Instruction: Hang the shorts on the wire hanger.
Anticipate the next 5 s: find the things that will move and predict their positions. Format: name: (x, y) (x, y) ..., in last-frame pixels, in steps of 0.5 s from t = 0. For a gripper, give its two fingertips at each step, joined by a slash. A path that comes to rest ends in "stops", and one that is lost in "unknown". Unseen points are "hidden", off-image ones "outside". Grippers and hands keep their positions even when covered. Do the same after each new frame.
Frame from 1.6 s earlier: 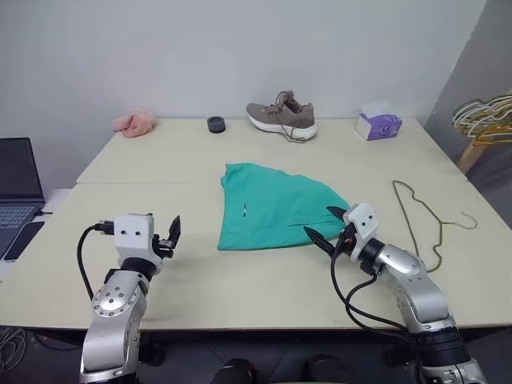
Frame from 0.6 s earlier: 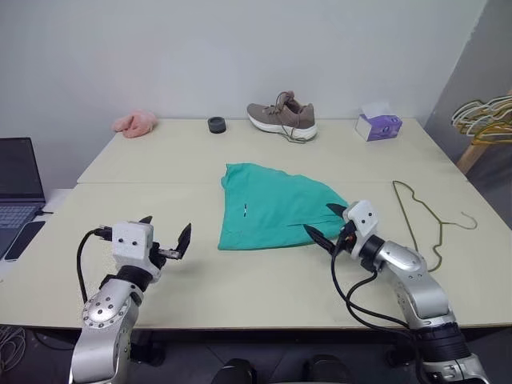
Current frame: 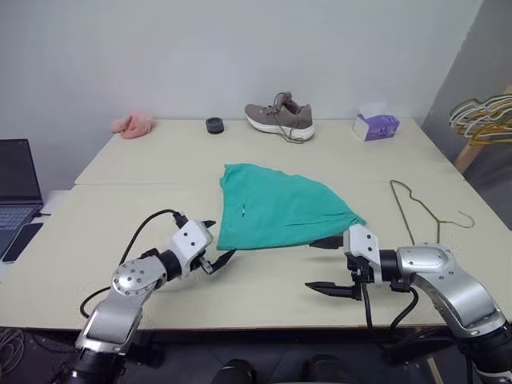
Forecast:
teal shorts: (277, 210) (269, 210) (262, 209) (256, 209) (254, 208) (254, 209) (254, 207) (254, 208) (255, 193) (220, 111) (225, 170)
olive green wire hanger: (426, 223) (416, 219) (407, 214) (399, 210) (397, 210) (397, 210) (397, 210) (398, 211) (399, 211) (382, 201) (377, 202)
left gripper: (216, 222)/(237, 249) (217, 212)/(235, 232) (217, 203)/(232, 215) (221, 203)/(232, 211) (229, 230)/(237, 250) (210, 218)/(225, 248) (210, 230)/(216, 240) (188, 200)/(191, 206) (170, 138)/(172, 149) (130, 31)/(133, 39) (153, 173)/(156, 179)
right gripper: (305, 284)/(309, 245) (309, 259)/(312, 233) (314, 234)/(316, 220) (316, 214)/(318, 211) (311, 215)/(313, 211) (309, 217)/(310, 209) (306, 215)/(306, 209) (304, 228)/(305, 220) (306, 182)/(314, 172) (285, 86)/(286, 80) (282, 191)/(284, 186)

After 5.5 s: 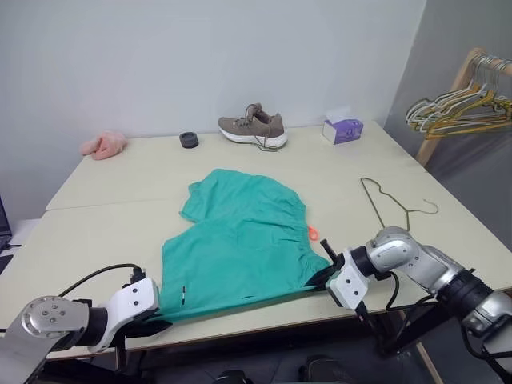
teal shorts: (242, 246) (244, 258) (243, 268) (238, 272) (222, 278) stops
olive green wire hanger: (394, 214) (394, 214) (394, 214) (388, 212) (364, 203) (363, 202) (353, 197) (310, 187) (270, 187) (261, 183) (263, 188)
left gripper: (168, 317)/(173, 324) (168, 316)/(178, 337) (189, 288)/(196, 331) (235, 216)/(247, 251) (256, 212)/(264, 250) (251, 210)/(261, 247) (235, 198)/(250, 230) (203, 176)/(223, 198) (214, 220)/(227, 238) (222, 234)/(226, 239) (222, 236)/(226, 241)
right gripper: (305, 287)/(306, 282) (320, 307)/(317, 289) (337, 301)/(319, 261) (349, 210)/(374, 196) (370, 222)/(392, 207) (370, 223)/(382, 211) (371, 216)/(374, 212) (345, 185)/(346, 181) (309, 176)/(310, 172) (302, 174)/(302, 170) (302, 179)/(303, 175)

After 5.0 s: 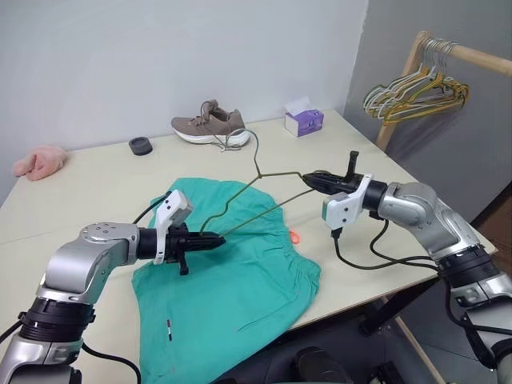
olive green wire hanger: (263, 188) (266, 204) (270, 217) (274, 230) (281, 230) (312, 228) (341, 227) (338, 230) (335, 230) (330, 217) (342, 225)
left gripper: (222, 236)/(226, 241) (222, 241)/(226, 246) (222, 243)/(225, 249) (222, 246)/(225, 251) (220, 234)/(227, 245) (208, 216)/(222, 235) (194, 219)/(210, 234) (190, 217)/(207, 232) (186, 216)/(202, 230) (178, 215)/(194, 229) (188, 227)/(202, 243)
right gripper: (302, 179)/(303, 175) (308, 202)/(308, 194) (315, 219)/(315, 211) (322, 235)/(322, 228) (327, 241)/(329, 237) (353, 257)/(354, 254) (376, 277)/(378, 274) (373, 282)/(374, 279) (368, 283)/(370, 280) (362, 269)/(363, 266) (371, 279)/(373, 276)

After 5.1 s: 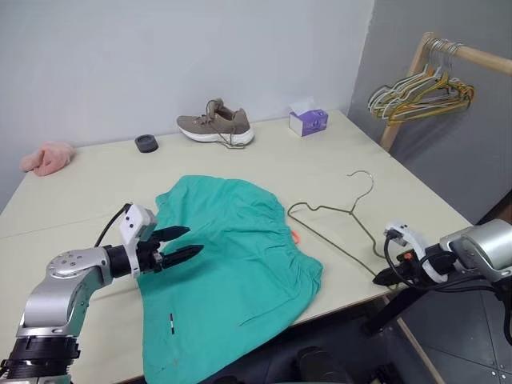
teal shorts: (222, 275) (222, 275) (222, 275) (220, 275) (217, 274) (216, 271) (214, 267) (208, 265) (205, 271) (204, 273) (202, 274)
olive green wire hanger: (345, 226) (333, 223) (332, 223) (325, 227) (307, 228) (300, 217) (293, 206) (279, 200) (265, 215) (257, 225) (254, 227)
left gripper: (190, 229)/(204, 246) (173, 224)/(188, 239) (170, 224)/(186, 238) (172, 225)/(188, 239) (172, 225)/(189, 240) (172, 223)/(189, 237) (171, 220)/(189, 235) (165, 196)/(186, 215) (173, 184)/(193, 212) (196, 204)/(208, 231) (203, 225)/(209, 234)
right gripper: (373, 282)/(374, 278) (360, 278)/(362, 275) (362, 279)/(363, 275) (359, 282)/(361, 279) (345, 283)/(347, 279) (332, 272)/(333, 268) (318, 260)/(320, 257) (309, 244)/(311, 240) (308, 240)/(310, 236) (305, 241)/(307, 237) (304, 241)/(305, 237)

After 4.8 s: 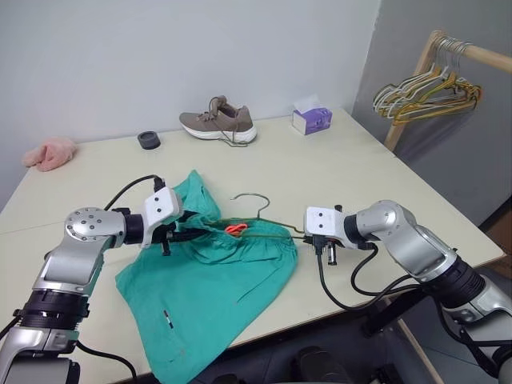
teal shorts: (203, 274) (201, 275) (200, 274) (202, 272) (207, 271) (215, 274) (217, 274) (215, 274) (214, 275) (178, 265) (186, 267)
olive green wire hanger: (254, 226) (253, 222) (248, 208) (244, 195) (243, 191) (237, 202) (234, 205) (223, 208) (218, 215) (166, 190) (190, 170)
left gripper: (198, 213)/(210, 232) (203, 229)/(207, 233) (198, 223)/(202, 226) (193, 215)/(197, 219) (193, 216)/(197, 219) (186, 227)/(190, 230) (180, 229)/(184, 231) (164, 221)/(168, 225) (158, 220)/(162, 224) (102, 200)/(106, 205) (144, 206)/(148, 209)
right gripper: (303, 242)/(305, 238) (318, 241)/(320, 224) (312, 246)/(320, 216) (274, 247)/(287, 229) (282, 232)/(286, 226) (291, 227)/(293, 223) (291, 226)/(293, 222) (290, 230)/(291, 226) (291, 239)/(294, 236) (329, 238)/(331, 235) (300, 230)/(311, 214)

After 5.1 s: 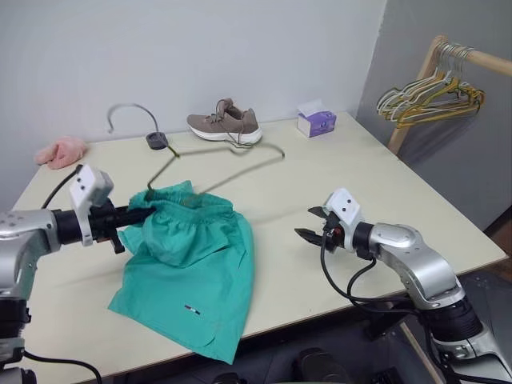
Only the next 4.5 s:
teal shorts: (187, 267) (189, 273) (182, 274) (183, 274) (196, 272) (238, 274) (239, 268) (245, 261) stops
olive green wire hanger: (195, 166) (179, 158) (161, 187) (161, 183) (180, 176) (214, 169) (224, 185) (224, 185) stops
left gripper: (152, 207)/(156, 210) (139, 209)/(142, 212) (116, 227)/(119, 231) (117, 226)/(121, 230) (138, 218)/(141, 222) (178, 214)/(182, 218) (186, 226)/(189, 230) (185, 225)/(189, 229) (185, 222)/(189, 226) (185, 219)/(189, 223)
right gripper: (294, 229)/(307, 210) (273, 228)/(290, 202) (265, 250)/(280, 223) (229, 245)/(242, 225) (249, 244)/(252, 240) (300, 258)/(302, 254) (290, 242)/(307, 214) (296, 237)/(311, 211) (292, 229)/(308, 205) (276, 226)/(292, 204)

